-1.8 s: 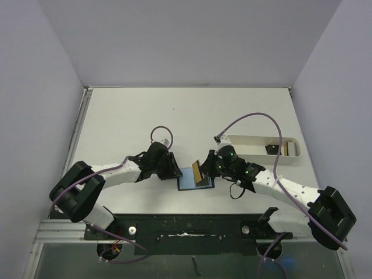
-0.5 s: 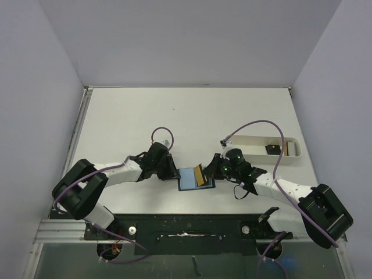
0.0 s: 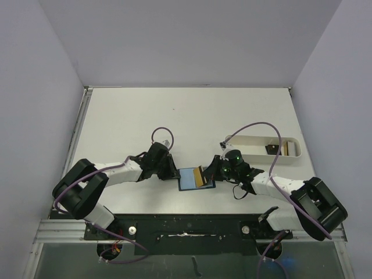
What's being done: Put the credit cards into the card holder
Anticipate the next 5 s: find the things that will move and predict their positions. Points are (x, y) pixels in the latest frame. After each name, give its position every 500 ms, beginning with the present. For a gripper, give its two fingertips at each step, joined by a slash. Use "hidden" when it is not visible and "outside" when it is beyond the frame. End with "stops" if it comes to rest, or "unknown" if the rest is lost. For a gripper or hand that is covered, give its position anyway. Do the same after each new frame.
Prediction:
gold credit card: (200, 176) (199, 176) (199, 176) (198, 177) (200, 178) (199, 179) (197, 179) (190, 176) (186, 174) stops
robot's left gripper: (178, 177)/(180, 176) (179, 177)/(180, 177) (179, 177)/(181, 177) (180, 177)/(181, 177) (181, 178)/(182, 178) (182, 179)/(183, 178) (182, 179)/(183, 178) (171, 173)/(173, 172) (169, 175)/(175, 171) (170, 176)/(175, 173) (167, 176)/(172, 172)
robot's right gripper: (203, 174)/(203, 174) (202, 174)/(202, 174) (201, 174)/(201, 174) (201, 175)/(201, 175) (200, 175)/(203, 176) (197, 176)/(203, 177) (198, 178)/(204, 178) (187, 177)/(193, 178) (192, 171)/(201, 169) (203, 178)/(209, 173) (203, 181)/(207, 175)

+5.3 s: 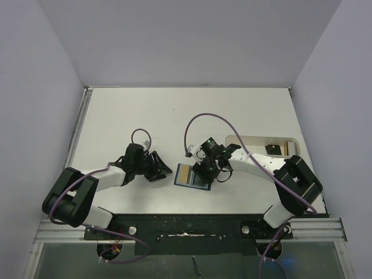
blue card holder: (194, 177) (194, 178) (192, 177) (184, 176) (179, 174) (178, 173) (177, 174) (177, 174) (177, 174) (182, 174) (188, 173)
gold credit card: (187, 175) (187, 175) (185, 175) (177, 174) (172, 172) (171, 171) (171, 171) (171, 172) (171, 172) (177, 174) (184, 172)
robot's left gripper: (167, 175)/(171, 172) (166, 176)/(171, 172) (166, 176)/(171, 172) (161, 174)/(166, 170) (159, 174)/(165, 169) (159, 174)/(164, 169) (158, 174)/(164, 169) (158, 174)/(164, 169) (160, 173)/(166, 168) (167, 177)/(171, 170) (178, 173)/(180, 167)
robot's right gripper: (204, 181)/(208, 175) (207, 182)/(212, 174) (210, 184)/(213, 177) (202, 179)/(203, 176) (196, 176)/(197, 173) (193, 176)/(194, 174) (192, 175)/(193, 173) (192, 174)/(194, 172) (190, 171)/(191, 170) (188, 168)/(189, 168) (188, 168)/(189, 167)

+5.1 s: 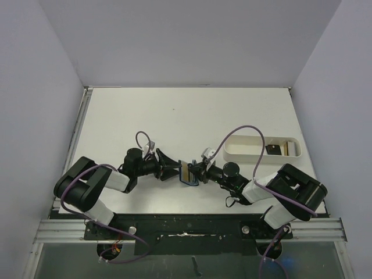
blue card holder: (189, 173) (195, 174) (197, 177) (199, 179) (201, 180) (203, 182) (205, 183) (205, 183) (207, 182) (208, 178) (208, 176)
robot's left gripper: (180, 172)/(182, 166) (192, 169)/(193, 166) (197, 172)/(197, 171) (196, 172)/(198, 171) (194, 175)/(197, 174) (193, 177)/(196, 176) (198, 181)/(201, 181) (199, 182)/(202, 182) (201, 181)/(203, 181) (202, 176)/(205, 176) (205, 165)/(207, 164)
robot's right gripper: (189, 168)/(189, 168) (195, 172)/(195, 172) (199, 177)/(200, 176) (201, 180)/(205, 176) (213, 171)/(219, 174) (216, 186)/(221, 191) (217, 187)/(221, 192) (219, 188)/(222, 191) (223, 187)/(223, 187) (217, 173)/(217, 173) (218, 173)/(218, 173)

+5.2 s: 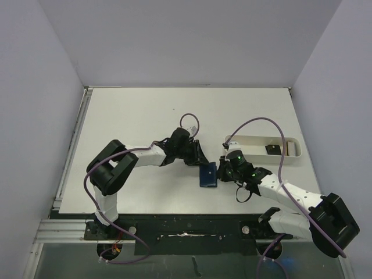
robot's left gripper: (206, 164)/(209, 163) (206, 164)/(208, 164) (201, 167)/(204, 166) (202, 170)/(203, 170) stops
robot's right gripper: (217, 173)/(218, 173) (217, 170)/(217, 170) (213, 172)/(213, 172) (210, 172)/(211, 172) (207, 172)/(209, 172) (206, 172)/(209, 172) (207, 172)/(212, 172) (210, 170)/(213, 170) (209, 173)/(211, 173) (208, 173)/(210, 173) (211, 170)/(213, 170)

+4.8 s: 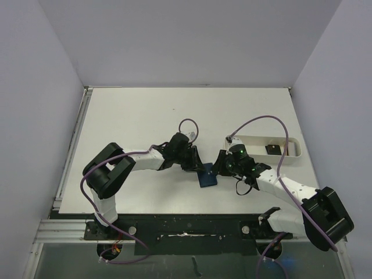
blue card holder: (207, 175) (207, 175) (208, 175) (208, 175) (208, 175) (208, 175) (208, 175) (201, 175) (200, 176) (196, 175) (200, 177)
robot's left gripper: (203, 170)/(205, 169) (203, 170)/(205, 169) (204, 170)/(206, 169) (204, 169)/(206, 169) (204, 170)/(206, 169) (204, 169)/(206, 169) (205, 169)/(207, 169) (203, 167)/(205, 167) (191, 168)/(193, 167) (186, 173)/(188, 172) (191, 180)/(192, 180)
robot's right gripper: (212, 169)/(214, 169) (210, 171)/(212, 171) (209, 172)/(210, 172) (209, 172)/(211, 172) (209, 172)/(210, 172) (209, 173)/(210, 173) (209, 174)/(210, 174) (203, 176)/(203, 176) (202, 176)/(203, 176) (198, 175)/(199, 175) (204, 170)/(208, 170)

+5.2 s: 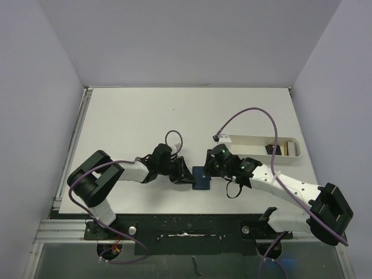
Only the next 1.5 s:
robot's left gripper: (194, 181)/(195, 180) (193, 178)/(195, 177) (175, 156)/(186, 153) (146, 137)/(160, 136)
robot's right gripper: (204, 169)/(208, 169) (202, 176)/(206, 176) (200, 172)/(210, 172) (219, 149)/(239, 150)

